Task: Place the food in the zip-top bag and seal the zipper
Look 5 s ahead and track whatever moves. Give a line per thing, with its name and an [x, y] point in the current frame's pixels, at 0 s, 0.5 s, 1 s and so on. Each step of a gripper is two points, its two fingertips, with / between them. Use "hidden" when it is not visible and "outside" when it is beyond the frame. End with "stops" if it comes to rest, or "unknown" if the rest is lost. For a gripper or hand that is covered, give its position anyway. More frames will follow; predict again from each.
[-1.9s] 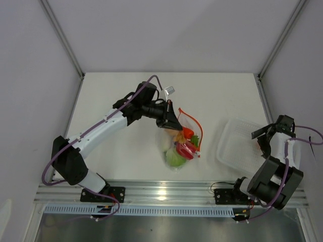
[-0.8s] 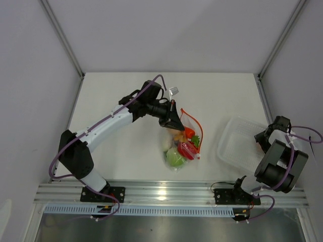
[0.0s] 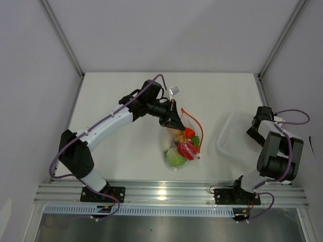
white perforated plastic basket: [257, 142] [256, 141] [255, 141] [255, 141] [255, 141] [256, 141] [257, 140] [257, 138] [258, 137] [258, 136] [257, 132]
pale pink-brown egg: hidden hidden hidden [263, 142] [263, 141] hidden hidden hidden [264, 137] [265, 136] [266, 133]
robot's right gripper: [254, 138]/[267, 149] [253, 138]/[267, 147] [254, 138]/[270, 146] [256, 137]/[271, 146] [259, 138]/[272, 146] [261, 140]/[272, 147] [261, 140]/[269, 145] [260, 138]/[273, 145] [261, 135]/[273, 141] [262, 134]/[274, 139] [264, 132]/[276, 137]

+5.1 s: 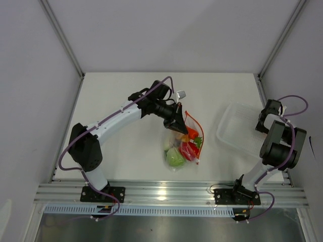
pale pink-brown egg: [266, 133] [267, 132] [267, 132] [267, 132] hidden hidden hidden hidden [194, 130] [183, 135] [175, 139]
robot's right gripper: [264, 132]/[276, 137] [265, 130]/[278, 134] [264, 130]/[276, 134] [266, 130]/[277, 133] [263, 130]/[274, 133] [254, 119]/[266, 122] [209, 107]/[221, 107] [185, 120]/[197, 116] [184, 127]/[202, 122] [193, 115]/[211, 117] [199, 132]/[208, 133]

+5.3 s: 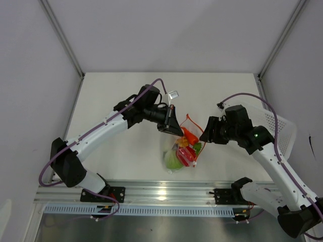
clear zip-top bag with orange zipper and vegetables: [183, 144] [188, 143] [192, 140] [184, 142] [183, 144] [182, 136] [181, 140] [177, 139] [176, 139] [189, 140] [195, 142]
pale pink-brown egg: [175, 139] [174, 139] hidden hidden [177, 136] [169, 140] hidden hidden [167, 136] [189, 132] [208, 134]
robot's left gripper: [183, 135]/[183, 135] [182, 135]/[182, 135] [178, 144]/[178, 144] [176, 136]/[176, 136] [176, 141]/[176, 141] [173, 136]/[173, 136] [172, 139]/[172, 139] [170, 127]/[170, 127] [167, 125]/[167, 125] [169, 122]/[169, 122] [174, 127]/[175, 126]
robot's right gripper: [200, 138]/[208, 139] [195, 135]/[195, 135] [191, 146]/[191, 146] [194, 134]/[194, 134] [196, 139]/[196, 139] [193, 124]/[193, 124] [183, 129]/[197, 128] [197, 135]/[212, 130] [186, 156]/[193, 152] [183, 150]/[197, 147] [223, 123]/[236, 132]

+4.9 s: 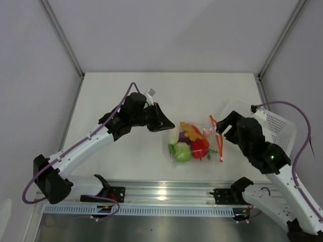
clear zip-top bag with orange zipper and vegetables: [195, 142] [195, 142] [195, 142] [194, 141] [192, 141] [189, 139] [186, 134] [181, 138] [177, 141] [175, 142] [174, 143]
robot's left gripper: [173, 126]/[174, 126] [176, 128]/[177, 127] [177, 128]/[178, 127] [177, 128]/[178, 128] [177, 129]/[178, 128] [177, 129]/[178, 128] [173, 122]/[175, 121] [166, 119]/[171, 116] [166, 121]/[174, 118] [175, 128]/[177, 128] [175, 126]/[175, 126]
robot's right gripper: [216, 124]/[230, 132] [215, 138]/[226, 144] [212, 141]/[223, 148] [211, 138]/[223, 145] [205, 135]/[213, 137] [203, 134]/[203, 134] [189, 124]/[189, 124] [175, 135]/[175, 135] [171, 137]/[171, 137] [169, 137]/[169, 137] [165, 140]/[180, 130]

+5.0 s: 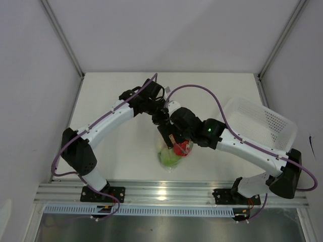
clear zip-top bag with orange zipper and vegetables: [174, 143] [162, 138] [161, 139] [162, 139] [166, 137] [170, 136] [172, 139] [174, 142] stops
robot's left gripper: [174, 126]/[174, 126] [159, 126]/[159, 126] [160, 127]/[160, 127] [161, 127]/[161, 127] [158, 128]/[158, 128] [143, 123]/[154, 123] [173, 112]/[177, 122] [186, 118]/[187, 124] [190, 125]/[188, 134] [191, 129]/[190, 133] [190, 130]/[190, 132]
robot's right gripper: [166, 140]/[181, 129] [183, 141]/[200, 134] [174, 148]/[188, 142] [180, 138]/[180, 138] [186, 131]/[186, 131] [184, 135]/[184, 135] [183, 134]/[183, 134] [185, 134]/[185, 134] [185, 136]/[185, 136] stops

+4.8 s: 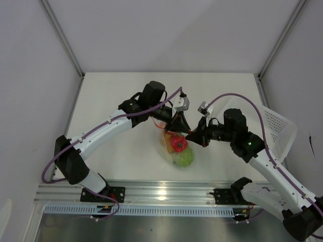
clear zip-top bag with orange zipper and vegetables: [175, 142] [176, 142] [175, 141] [175, 141] [173, 142] [171, 142] [172, 142] [171, 144] [168, 146] stops
pale pink-brown egg: [164, 127] [164, 127] [165, 127] [164, 127] [162, 129] [159, 131] [160, 130] [157, 134] [151, 140] stops
robot's left gripper: [191, 131]/[190, 132] [190, 129]/[190, 134] [191, 130]/[191, 130] [190, 129]/[190, 133] [189, 131]/[189, 131] [189, 130]/[189, 130] [188, 129]/[188, 129] [183, 130]/[183, 130] [181, 129]/[181, 129] stops
robot's right gripper: [186, 137]/[186, 137] [187, 136]/[187, 136] [188, 136]/[188, 136] [188, 135]/[188, 135] [187, 137]/[190, 132] [185, 137]/[189, 131] [186, 132]/[186, 132] [192, 131]/[192, 131] [181, 136]/[189, 126] [177, 137]/[181, 130] [176, 134]/[176, 134]

